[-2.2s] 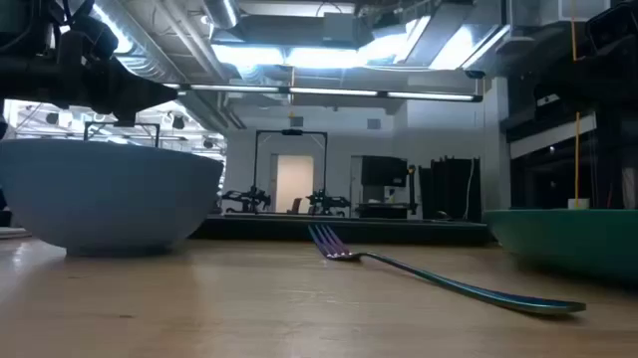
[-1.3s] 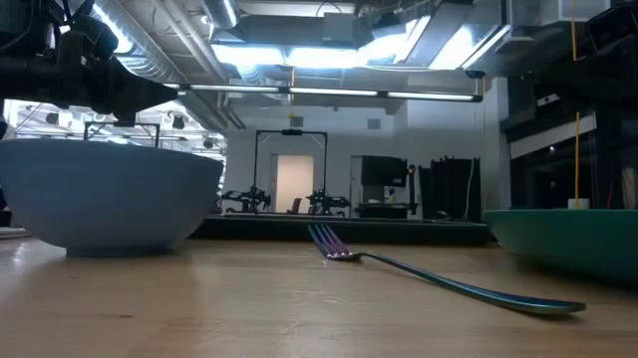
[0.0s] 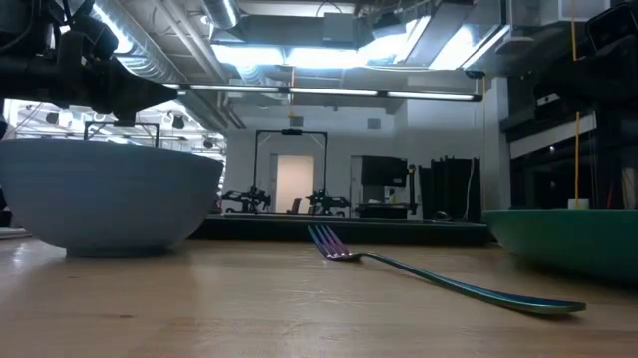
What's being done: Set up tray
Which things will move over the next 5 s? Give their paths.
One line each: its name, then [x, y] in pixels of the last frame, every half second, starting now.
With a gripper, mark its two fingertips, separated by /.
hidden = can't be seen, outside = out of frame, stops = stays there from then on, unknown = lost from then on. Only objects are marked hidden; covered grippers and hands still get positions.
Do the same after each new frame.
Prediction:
robot's left gripper: [176, 96]/[176, 96] [176, 96]/[176, 96] [176, 96]/[176, 96] [176, 96]/[176, 96] [176, 96]/[176, 96] [176, 96]/[176, 96] [176, 97]/[176, 96] [176, 96]/[176, 96] [177, 93]/[177, 93] [179, 97]/[179, 97] [189, 104]/[189, 104]
robot's right gripper: [541, 72]/[537, 74] [541, 72]/[537, 74] [541, 72]/[537, 74] [541, 72]/[537, 74] [541, 72]/[537, 74] [541, 72]/[538, 74] [541, 72]/[537, 74] [541, 72]/[537, 74] [541, 72]/[537, 74] [541, 72]/[537, 74] [511, 81]/[510, 81]

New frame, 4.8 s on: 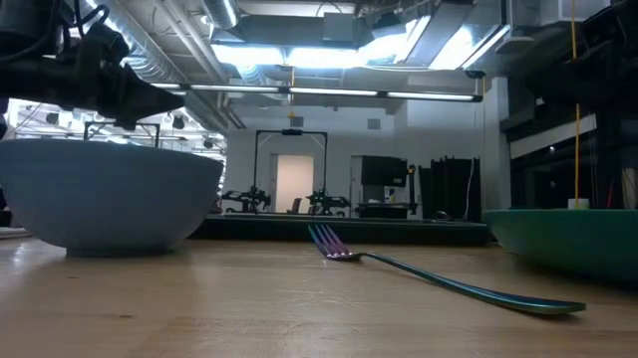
robot's left gripper: [184, 104]/[184, 104] [205, 97]/[205, 97] [207, 79]/[207, 79] [199, 110]/[199, 110] [197, 136]/[197, 136] [194, 141]/[195, 141] [182, 143]/[185, 145] [176, 151]/[180, 153] [181, 151]/[185, 153] [182, 151]/[185, 153] [179, 168]/[182, 171]
robot's right gripper: [519, 78]/[517, 79] [505, 84]/[504, 84] [500, 87]/[500, 87] stops

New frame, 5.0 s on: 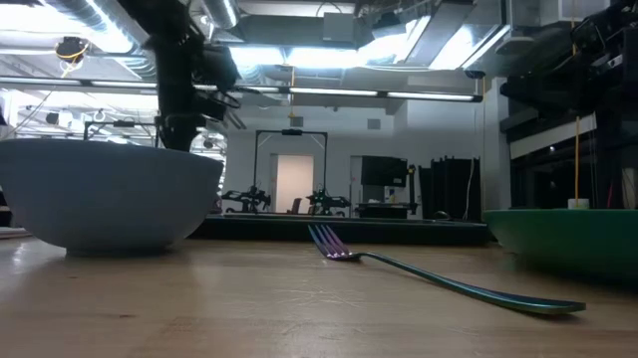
gray mug: hidden hidden hidden hidden hidden [195, 145] [211, 159] [242, 159] [254, 167] [261, 178] [265, 187]
robot's left gripper: [179, 168]/[182, 171] [176, 189]/[177, 191] [176, 188]/[177, 190] [175, 189]/[175, 189] [172, 160]/[172, 160] [185, 133]/[185, 133] [208, 147]/[207, 147] [244, 142]/[244, 142] [250, 161]/[250, 161] [264, 166]/[264, 166] [263, 177]/[263, 177]

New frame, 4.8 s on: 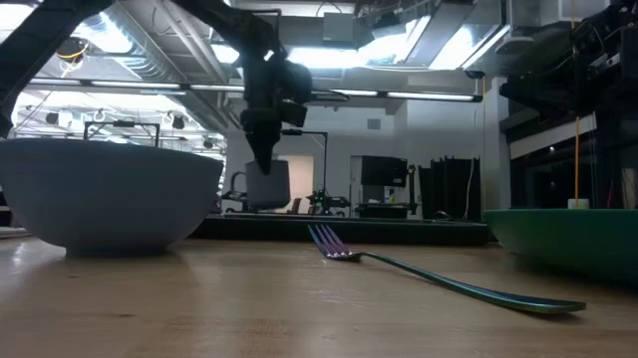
gray mug: [265, 185] [265, 190] [266, 194] [266, 199] stops
robot's left gripper: [265, 172]/[265, 172] [265, 180]/[265, 180] [264, 183]/[264, 183] [266, 188]/[266, 188] [267, 188]/[266, 188] [267, 187]/[266, 187] [268, 172]/[266, 171] [272, 127]/[269, 127] [283, 106]/[283, 106] [292, 111]/[292, 111] [278, 92]/[278, 92]
robot's right gripper: [498, 88]/[497, 90] [498, 89]/[497, 90] [499, 88]/[497, 89] [499, 88]/[497, 89] [499, 88]/[497, 89] [499, 88]/[497, 89] [499, 88]/[497, 89] [499, 88]/[497, 90] [496, 103]/[494, 104] [495, 106]/[494, 107] [500, 103]/[499, 103]

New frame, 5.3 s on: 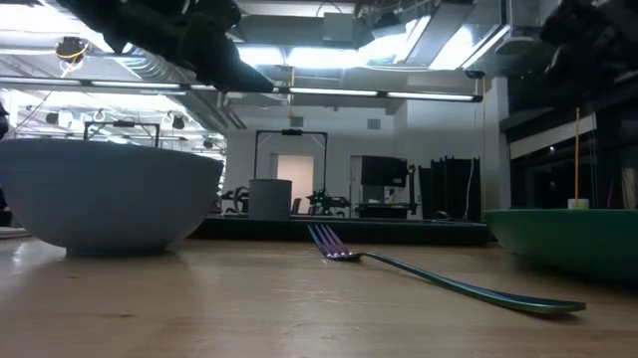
robot's right gripper: [511, 105]/[511, 105] [524, 110]/[524, 110] [591, 95]/[591, 96] outside outside outside outside outside outside outside outside

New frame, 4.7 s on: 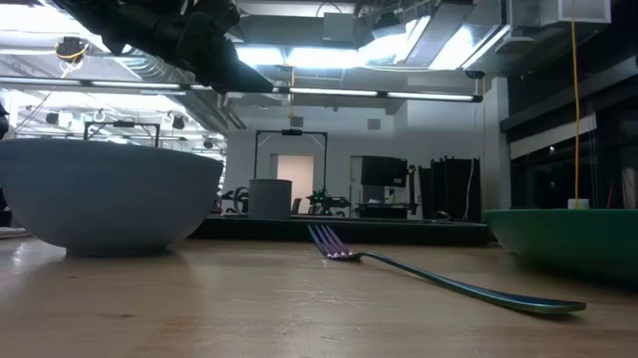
green plate: [604, 243] [608, 242] [604, 241] [594, 242] [577, 209] [547, 145] [510, 96] [472, 77] [453, 69] [447, 69] [441, 69]
robot's left gripper: [271, 88]/[271, 88] [271, 86]/[271, 86] [271, 87]/[271, 87] [268, 49]/[268, 49] [243, 48]/[243, 48] [241, 45]/[241, 44] [269, 62]/[266, 61] [302, 61]/[295, 65] [325, 47]/[314, 56] [325, 64]/[314, 73] [322, 75]/[311, 83]
robot's right gripper: outside outside outside outside outside outside [588, 98]/[589, 98] [527, 88]/[528, 88] [501, 90]/[502, 91] [495, 87]/[496, 87] [494, 85]/[495, 86]

